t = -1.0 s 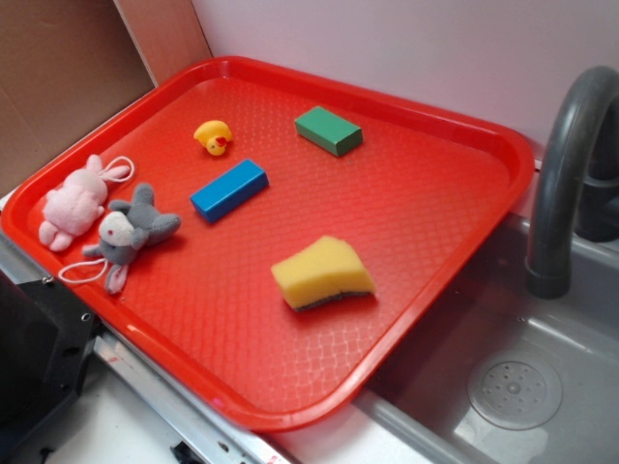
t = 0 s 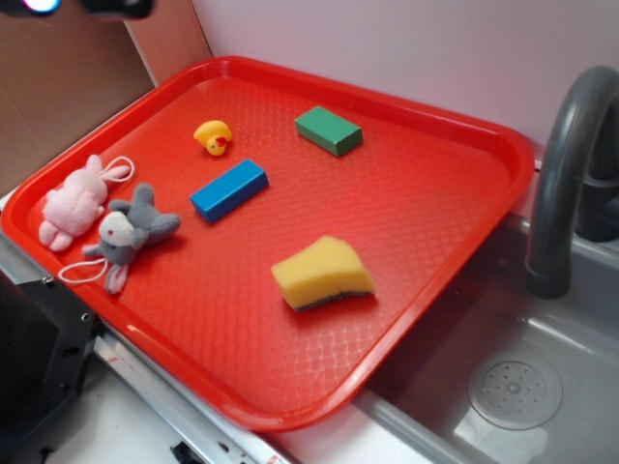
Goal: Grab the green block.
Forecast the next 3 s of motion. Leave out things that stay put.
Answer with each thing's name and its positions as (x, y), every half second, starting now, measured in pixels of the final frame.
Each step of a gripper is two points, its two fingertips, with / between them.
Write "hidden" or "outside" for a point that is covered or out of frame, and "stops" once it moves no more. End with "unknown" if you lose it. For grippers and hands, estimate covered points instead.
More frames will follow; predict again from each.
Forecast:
green block: (329, 130) (329, 130) (329, 130) (329, 130) (329, 131) (325, 127) (278, 94)
robot's right gripper: (67, 6)/(141, 5) (184, 26)/outside (261, 63)/(336, 33) (283, 103)/(349, 80) (302, 139)/(365, 121) (306, 131)/(354, 122) (252, 99)/(303, 107)

